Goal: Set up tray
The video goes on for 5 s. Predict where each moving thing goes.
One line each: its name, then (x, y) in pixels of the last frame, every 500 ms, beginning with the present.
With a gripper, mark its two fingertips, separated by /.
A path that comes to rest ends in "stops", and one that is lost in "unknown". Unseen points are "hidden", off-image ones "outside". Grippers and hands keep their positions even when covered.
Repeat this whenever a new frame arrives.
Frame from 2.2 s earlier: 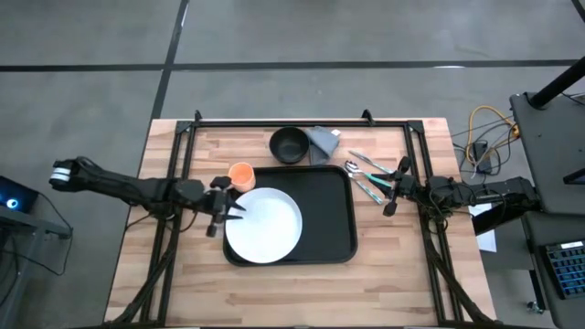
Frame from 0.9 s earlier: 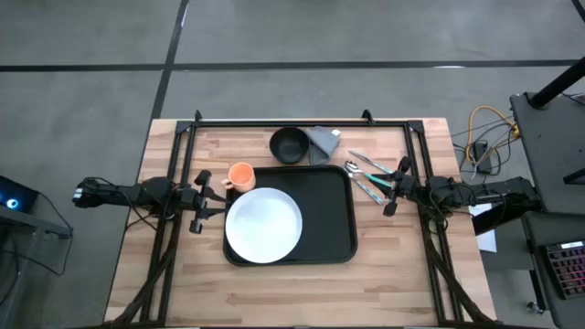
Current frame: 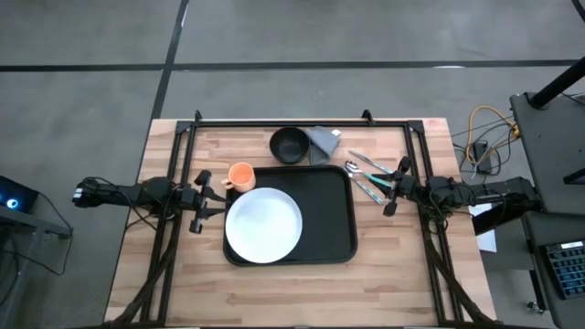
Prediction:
robot's right gripper: (370, 179)/(371, 176) (370, 179)/(371, 176) (370, 179)/(371, 176) (375, 172)/(376, 169) (410, 148)/(412, 145) (393, 139)/(395, 136) (326, 165)/(326, 161) (310, 157)/(310, 153) (301, 160)/(300, 148) (298, 166)/(296, 154) (299, 166)/(297, 155)

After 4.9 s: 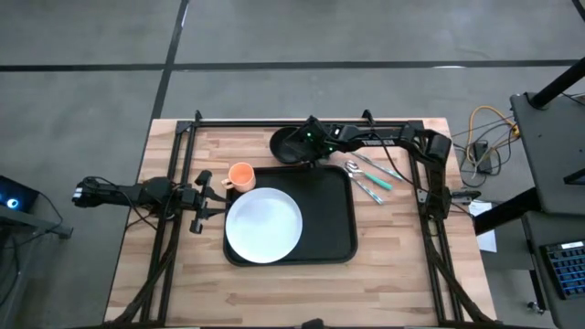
black bowl: (289, 145) (290, 145) (291, 149) (293, 154) (287, 168) (278, 186) (270, 203) (265, 212) (262, 219) stops
robot's right gripper: (299, 166)/(297, 155) (300, 165)/(299, 156) (301, 159)/(301, 159) (300, 169)/(300, 169) (295, 201)/(295, 201) (294, 216)/(294, 216) (287, 222)/(287, 222) (284, 233)/(284, 233) (282, 233)/(282, 233) stops

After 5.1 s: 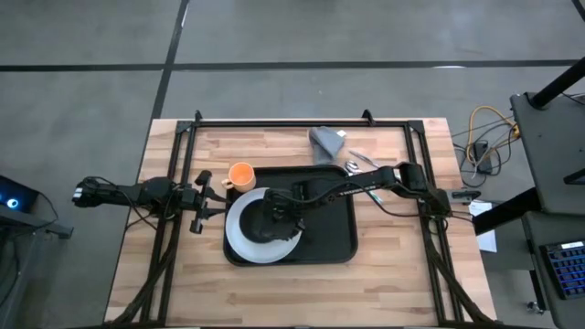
robot's right gripper: (282, 234)/(277, 231) (282, 232)/(276, 227) (284, 229)/(278, 223) (286, 224)/(281, 219) (297, 208)/(293, 202) (312, 186)/(311, 180) (313, 157)/(314, 153) (314, 148)/(317, 144) (318, 142)/(323, 136) (317, 141)/(322, 135) (315, 140)/(318, 137)

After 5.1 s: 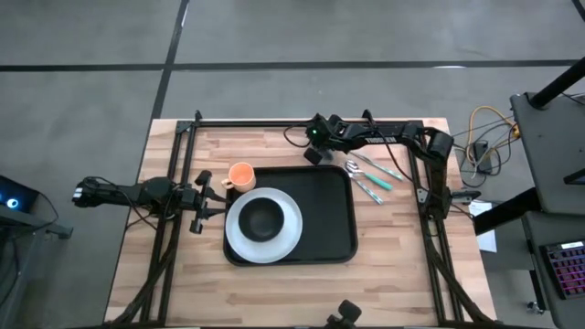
gray cloth napkin: (325, 145) (316, 144) (310, 144) (314, 143) (318, 137) (320, 152) (315, 170) (312, 178) (313, 187) (316, 203) (319, 210)
robot's right gripper: (316, 139)/(316, 138) (311, 135)/(311, 135) (304, 135)/(304, 135) (301, 136)/(301, 136) (320, 117)/(320, 117) (319, 156)/(319, 156) (314, 163)/(314, 163) (311, 176)/(311, 176) (314, 190)/(314, 190) (319, 210)/(319, 210) (325, 220)/(325, 220)

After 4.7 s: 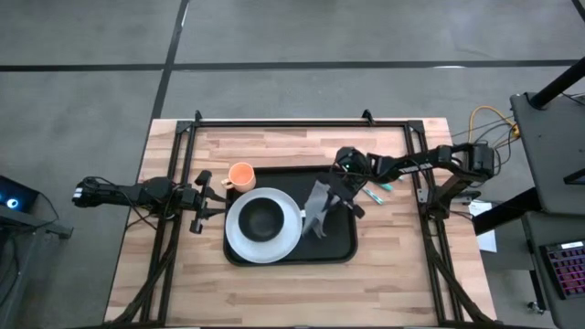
gray cloth napkin: (317, 208) (320, 211) (322, 213) stops
robot's right gripper: (321, 214)/(321, 214) (325, 220)/(325, 220) (328, 225)/(328, 225) (336, 230)/(328, 223) (337, 225)/(328, 216) (336, 245)/(327, 236) (328, 253)/(320, 242) (331, 252)/(324, 241) (328, 257)/(321, 246) (326, 251)/(319, 241) (326, 249)/(321, 242)

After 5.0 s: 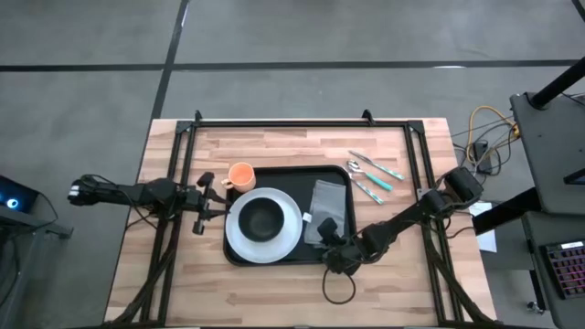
robot's right gripper: (326, 249)/(321, 242) (325, 247)/(323, 243) (322, 246)/(322, 246) (327, 241)/(327, 241) (330, 254)/(330, 254) (331, 252)/(329, 246) (330, 255)/(325, 245) (324, 243)/(320, 233) (324, 236)/(322, 226) stops

